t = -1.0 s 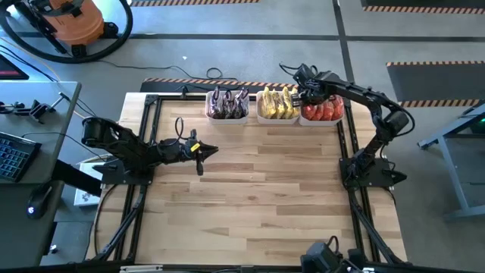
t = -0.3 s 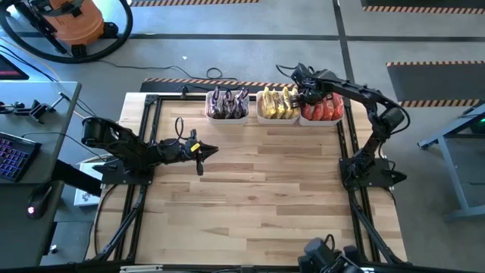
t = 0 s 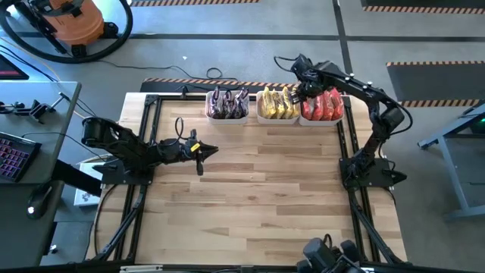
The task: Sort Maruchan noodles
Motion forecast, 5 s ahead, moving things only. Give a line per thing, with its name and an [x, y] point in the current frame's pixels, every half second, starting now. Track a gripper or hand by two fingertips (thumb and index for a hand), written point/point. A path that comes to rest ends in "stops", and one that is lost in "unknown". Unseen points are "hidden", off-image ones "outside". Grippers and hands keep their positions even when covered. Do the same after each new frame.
robot's left gripper: [219, 149]/[219, 150] [219, 149]/[219, 150] [221, 149]/[222, 150] [218, 149]/[218, 150] [212, 145]/[212, 146] [205, 140]/[205, 141] [200, 133]/[200, 135] [195, 131]/[196, 133] [187, 129]/[188, 130] stops
robot's right gripper: [303, 99]/[310, 96] [292, 103]/[297, 99] [284, 131]/[286, 128] [285, 137]/[286, 134] [285, 140]/[286, 137] [284, 141]/[284, 140] [291, 144]/[291, 144] [298, 147]/[298, 147] [305, 143]/[305, 143] [305, 139]/[305, 139] [305, 139]/[305, 139]

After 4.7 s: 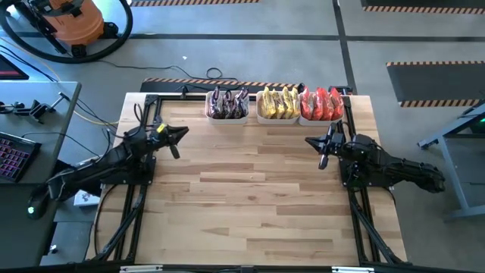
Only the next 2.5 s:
gloved human hand: outside outside outside [5, 214]/[13, 202] [20, 205]/[30, 191] [20, 204]/[30, 190]

